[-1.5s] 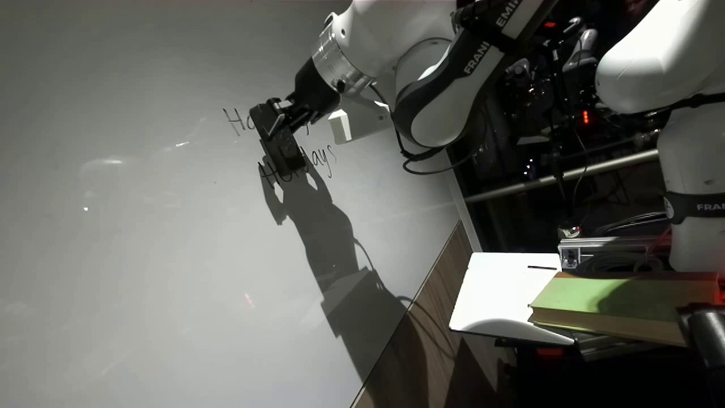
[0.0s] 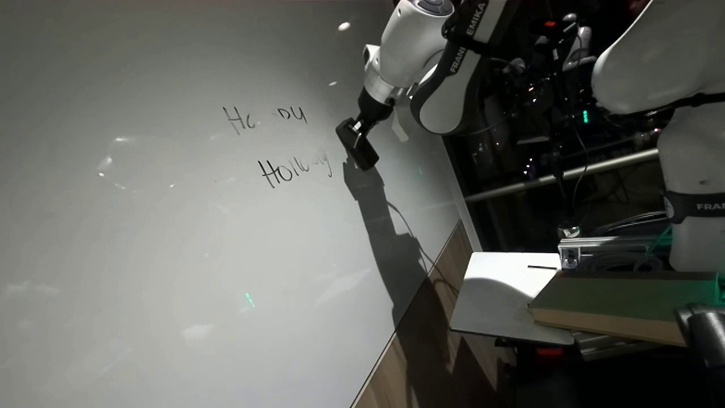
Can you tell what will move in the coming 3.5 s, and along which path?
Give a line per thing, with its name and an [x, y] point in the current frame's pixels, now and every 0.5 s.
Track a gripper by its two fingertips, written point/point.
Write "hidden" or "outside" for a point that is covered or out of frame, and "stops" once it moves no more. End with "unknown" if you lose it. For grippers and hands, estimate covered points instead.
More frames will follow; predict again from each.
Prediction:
black whiteboard eraser: [357, 144] [388, 161] [387, 170] [375, 165] [350, 142] [338, 147] [324, 162] [318, 167]
gripper: [360, 136]/[349, 148] [390, 155]/[383, 167] [387, 161]/[382, 173] [375, 158]/[369, 167] [352, 134]/[344, 141] [341, 140]/[332, 149] [329, 154]/[320, 164] [312, 161]/[301, 172]

